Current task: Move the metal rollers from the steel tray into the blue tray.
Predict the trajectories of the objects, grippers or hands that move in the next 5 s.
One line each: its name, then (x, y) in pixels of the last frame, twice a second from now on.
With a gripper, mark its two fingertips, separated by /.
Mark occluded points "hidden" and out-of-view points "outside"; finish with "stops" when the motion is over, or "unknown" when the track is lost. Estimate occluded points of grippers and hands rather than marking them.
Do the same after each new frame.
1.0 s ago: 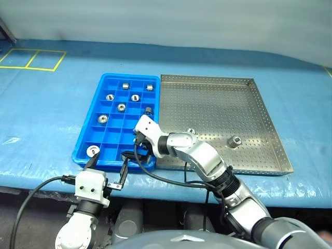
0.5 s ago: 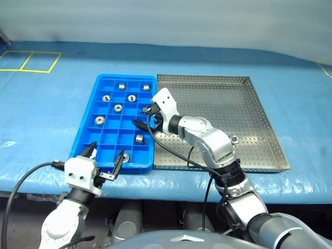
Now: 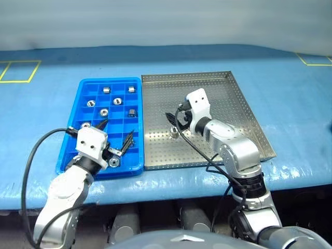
metal roller: (174, 132) (170, 132) (167, 132) (167, 133) (164, 133) (135, 103) (125, 117) (128, 123) (120, 130) (96, 142) (72, 155)
metal roller: hidden hidden hidden (205, 129) (205, 129) (218, 134) (233, 141) (235, 143) (225, 139) (202, 132) (178, 125)
left gripper: (107, 119)/(133, 130) (124, 120)/(146, 132) (137, 127)/(157, 141) (146, 131)/(164, 146) (145, 132)/(162, 147) (107, 128)/(132, 135) (94, 139)/(121, 144) (97, 137)/(125, 143) (112, 130)/(138, 139) (133, 123)/(157, 132) (154, 116)/(175, 126)
right gripper: (165, 113)/(183, 105) (166, 121)/(182, 113) (160, 128)/(175, 120) (155, 134)/(169, 126) (158, 135)/(167, 128) (131, 108)/(140, 100) (122, 122)/(130, 114) (119, 127)/(130, 117) (131, 127)/(145, 116) (153, 126)/(172, 117) (174, 124)/(198, 119)

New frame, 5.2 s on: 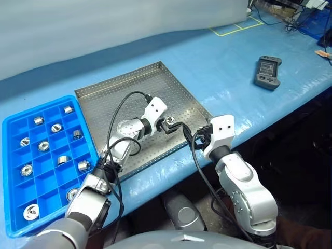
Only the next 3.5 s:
metal roller: (63, 160) (60, 162) (59, 163) (59, 163) hidden (110, 132) (112, 131) (114, 130)
metal roller: (169, 122) (167, 122) (166, 123) (142, 112) (103, 113) (93, 133) (96, 140) (99, 146)
left gripper: (163, 114)/(183, 123) (163, 117)/(178, 124) (163, 120)/(175, 125) (136, 109)/(150, 112) (95, 110)/(113, 111) (85, 130)/(103, 130) (86, 132)/(107, 132) (86, 135)/(111, 134)
right gripper: (183, 124)/(209, 119) (180, 128)/(205, 121) (176, 134)/(200, 125) (163, 132)/(184, 120) (139, 138)/(156, 120) (123, 147)/(137, 124) (122, 148)/(136, 126) (120, 149)/(135, 127)

